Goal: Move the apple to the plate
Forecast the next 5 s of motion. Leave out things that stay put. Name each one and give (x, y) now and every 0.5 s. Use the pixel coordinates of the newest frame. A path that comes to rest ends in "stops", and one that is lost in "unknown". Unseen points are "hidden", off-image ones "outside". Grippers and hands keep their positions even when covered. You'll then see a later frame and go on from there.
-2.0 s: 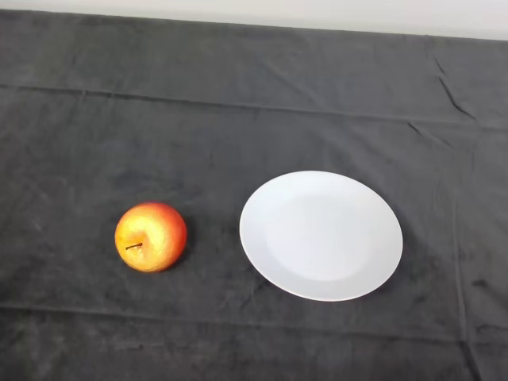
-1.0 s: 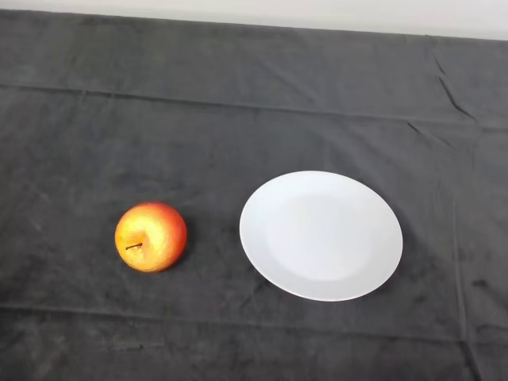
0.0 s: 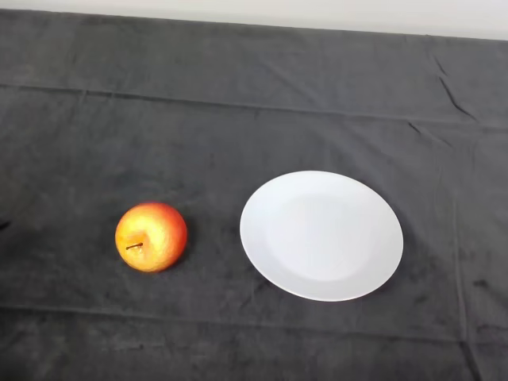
red and yellow apple: (151, 237) (151, 237) (151, 237) (151, 237) (151, 237) (151, 237) (154, 237) (167, 233) (203, 199) (254, 211) (295, 222)
robot's left hand: outside outside (60, 166) (110, 175) (152, 199) (158, 222) (181, 237) (192, 234) (229, 201) (281, 216) (321, 227)

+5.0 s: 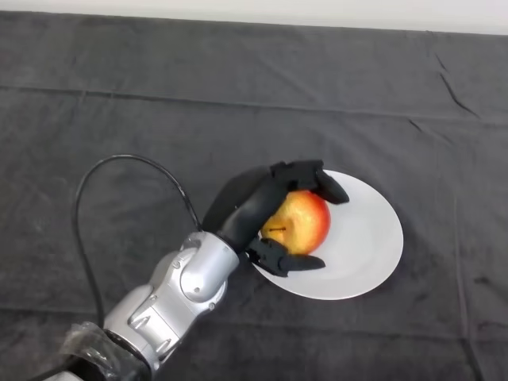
red and yellow apple: (295, 222) (312, 237) (319, 237) (322, 225) (325, 226) (318, 213) (321, 225) (321, 227) (325, 221) (322, 226) (324, 222)
robot's left hand: (321, 227) (338, 243) (341, 227) (318, 213) (263, 158) (180, 109) (79, 112) outside outside outside outside

